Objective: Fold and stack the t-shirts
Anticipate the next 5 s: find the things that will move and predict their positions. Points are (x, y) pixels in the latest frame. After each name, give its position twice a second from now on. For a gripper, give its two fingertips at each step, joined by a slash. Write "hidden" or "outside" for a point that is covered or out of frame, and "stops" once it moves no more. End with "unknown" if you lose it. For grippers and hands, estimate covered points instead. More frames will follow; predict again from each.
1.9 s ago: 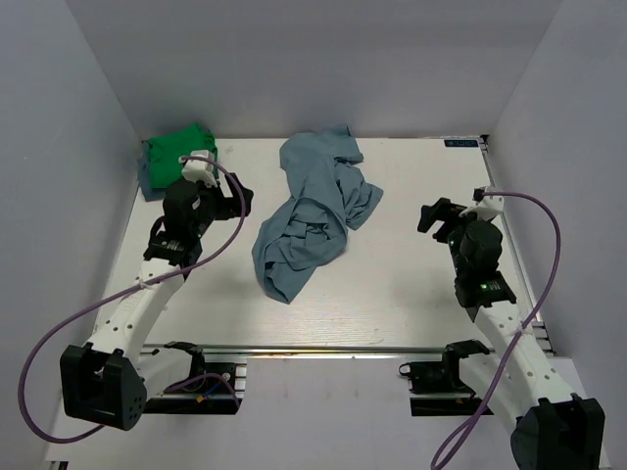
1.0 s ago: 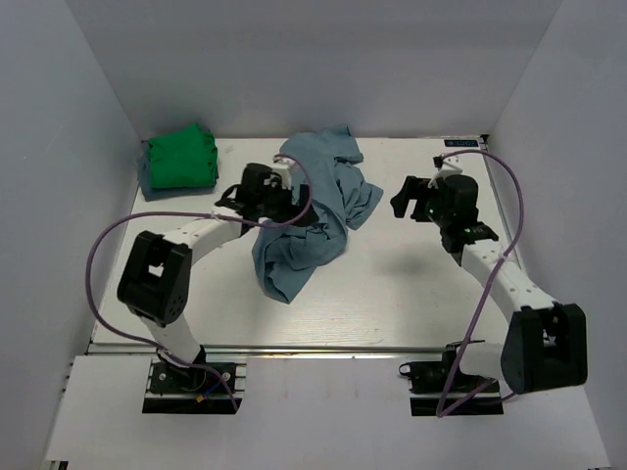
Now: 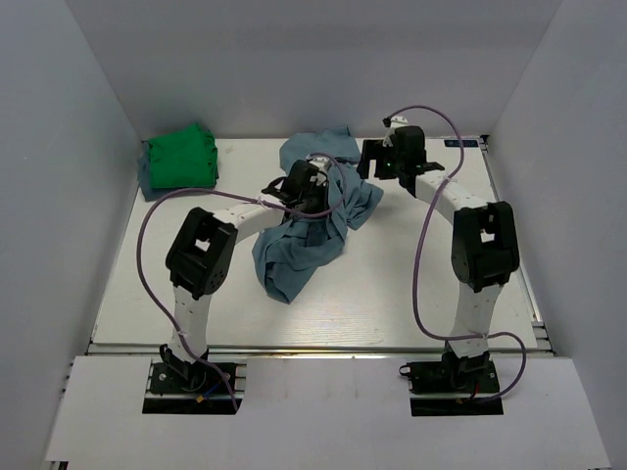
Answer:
blue-gray t-shirt: (312, 211) (312, 209) (325, 204) (338, 193) (340, 190) (339, 201) (341, 220) stops
robot's left gripper: (330, 213)/(330, 213) (320, 193)/(320, 193) (287, 184)/(287, 184) (213, 148)/(213, 148) (155, 130)/(155, 130) (180, 135)/(180, 135) (239, 170)/(239, 170) (229, 168)/(256, 163) (269, 197)/(299, 202) (311, 275)/(332, 287) (327, 269)/(327, 269)
robot's right gripper: (357, 169)/(383, 168) (344, 174)/(365, 172) (362, 176)/(362, 176) (448, 122)/(448, 122) (511, 124)/(511, 124) (471, 139)/(471, 139) (418, 176)/(418, 176) (392, 169)/(421, 170) (414, 193)/(445, 202) (416, 239)/(447, 248) (413, 253)/(442, 262)

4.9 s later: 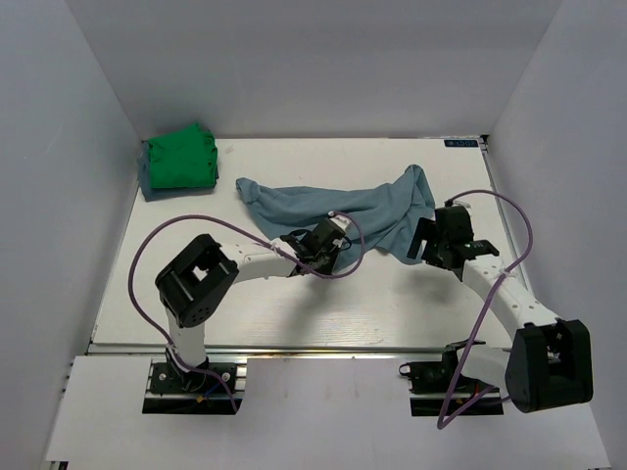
blue-gray t-shirt: (339, 219) (340, 214) (348, 203) (350, 182) (350, 186) (348, 203) (346, 221) (346, 215) (343, 212) (347, 157) (350, 173)
robot's left gripper: (329, 270)/(329, 270) (317, 239)/(317, 239) (295, 190)/(295, 190) (173, 115)/(173, 115) (150, 96)/(150, 96) (123, 86)/(123, 86) (237, 135)/(237, 135) (238, 146)/(238, 146) (243, 142)/(243, 142) (225, 99)/(225, 99) (148, 42)/(148, 42)
robot's right gripper: (413, 252)/(443, 261) (401, 257)/(426, 262) (436, 214)/(436, 214) (567, 133)/(567, 133) outside outside (496, 118)/(496, 118) (461, 127)/(461, 127) (439, 127)/(439, 127) (467, 57)/(467, 57) (558, 4)/(558, 4)

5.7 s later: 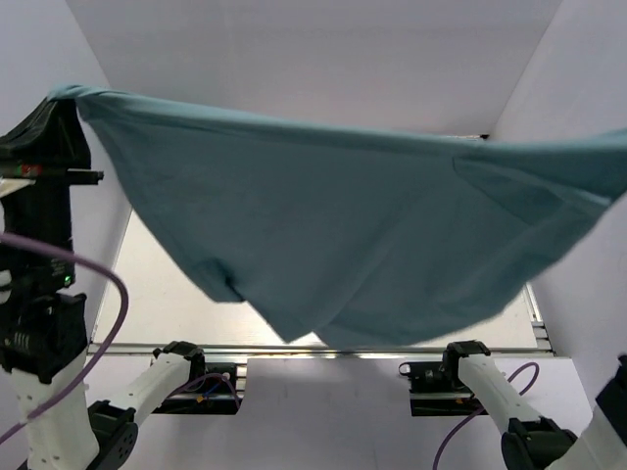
blue-gray t-shirt: (354, 217) (357, 255) (341, 254) (338, 251) (337, 249) (337, 249) (337, 249) (337, 249) (337, 249) (337, 249) (342, 248)
robot's left gripper: (64, 81)/(64, 81) (147, 103)/(147, 103) (213, 159)/(213, 159) (229, 151)/(229, 151) (232, 146)/(258, 141) (220, 166)/(250, 162) (214, 272)/(244, 264) (235, 285)/(252, 280) (231, 291)/(246, 286) (244, 285)/(245, 284) (230, 261)/(230, 261)
robot's right gripper: outside (585, 95)/(585, 95) (469, 154)/(469, 154) (448, 144)/(448, 144) (418, 130)/(445, 132) (419, 167)/(449, 175) (409, 266)/(439, 274) (407, 283)/(436, 293) (405, 287)/(431, 297) (407, 287)/(428, 295) (427, 280)/(427, 280)

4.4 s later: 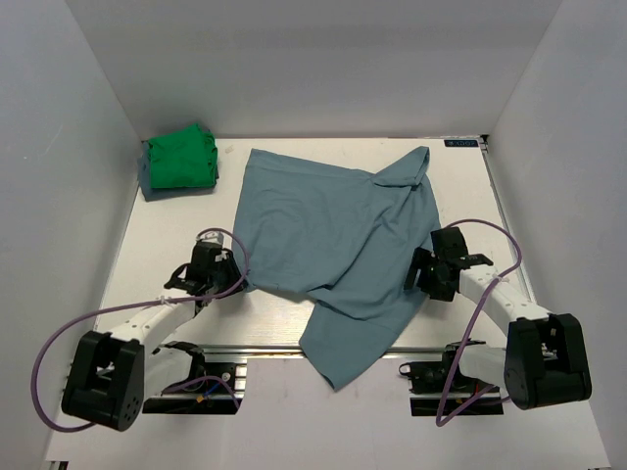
blue-gray t-shirt: (337, 249) (340, 248) (353, 246) (358, 245) stops
robot's left gripper: (237, 287)/(246, 284) (236, 274)/(236, 274) (210, 242)/(210, 242) (223, 225)/(223, 225) (244, 206)/(244, 206) (229, 214)/(253, 206) (217, 250)/(244, 244) (237, 235)/(245, 234) (242, 216)/(242, 216) (243, 200)/(243, 200) (243, 208)/(243, 208)
robot's right gripper: (406, 287)/(430, 296) (419, 289)/(419, 289) (458, 270)/(458, 270) (462, 262)/(462, 262) (453, 241)/(459, 243) (439, 234)/(470, 244) (421, 267)/(452, 277) (410, 285)/(440, 295) (397, 320)/(427, 328) (393, 335)/(422, 340) (398, 338)/(399, 338)

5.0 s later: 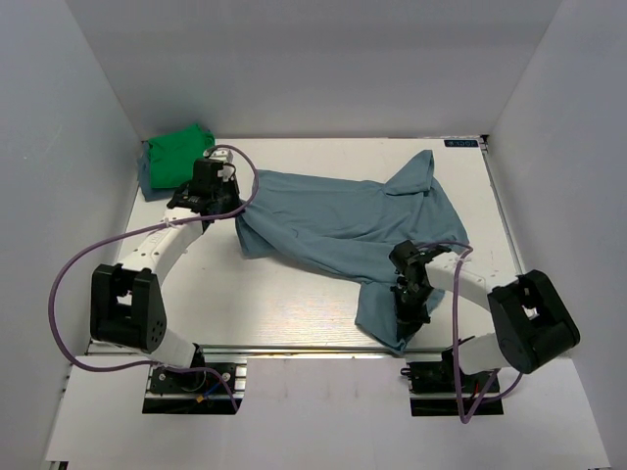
blue-gray t-shirt: (360, 242) (358, 227) (358, 216) stops
robot's left gripper: (243, 208)/(243, 208) (257, 195)/(257, 195) (255, 191)/(274, 186) (249, 204)/(274, 198) (252, 204)/(275, 199) (269, 204)/(276, 203) (260, 210)/(271, 208) (249, 205)/(272, 200) (253, 209)/(275, 205) (259, 212)/(273, 209) (259, 215)/(270, 213)
robot's right gripper: (398, 338)/(399, 338) (405, 258)/(405, 258) (441, 217)/(441, 217) (441, 217)/(441, 217) (443, 217)/(443, 217) stops

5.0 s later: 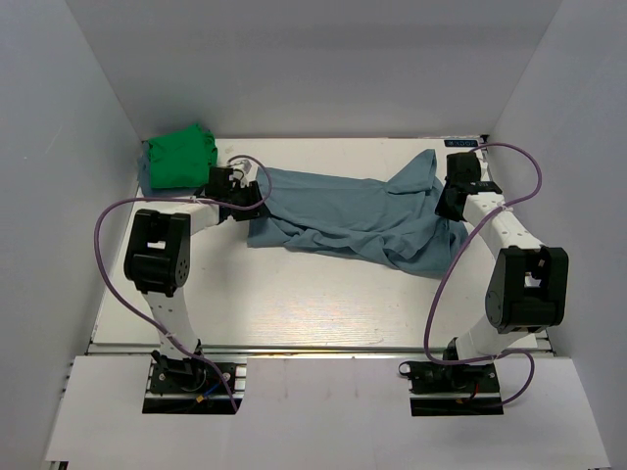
blue-gray t-shirt: (359, 216) (359, 215) (360, 207) (349, 181) (343, 179) (348, 241) (349, 269) (344, 251) (341, 239) stops
robot's left gripper: (259, 215)/(270, 213) (266, 213)/(266, 213) (240, 179)/(240, 179) (211, 134)/(211, 134) (142, 115)/(142, 115) (82, 149)/(82, 149) (95, 161)/(95, 161) (206, 149)/(206, 149) (232, 156)/(232, 156) (251, 139)/(251, 139) (258, 147)/(258, 147)
robot's right gripper: (448, 216)/(448, 216) (448, 216)/(448, 216) (489, 185)/(489, 185) (542, 135)/(542, 135) outside outside outside (517, 123)/(517, 123) (464, 138)/(464, 138) (453, 126)/(453, 126) (445, 140)/(445, 140)

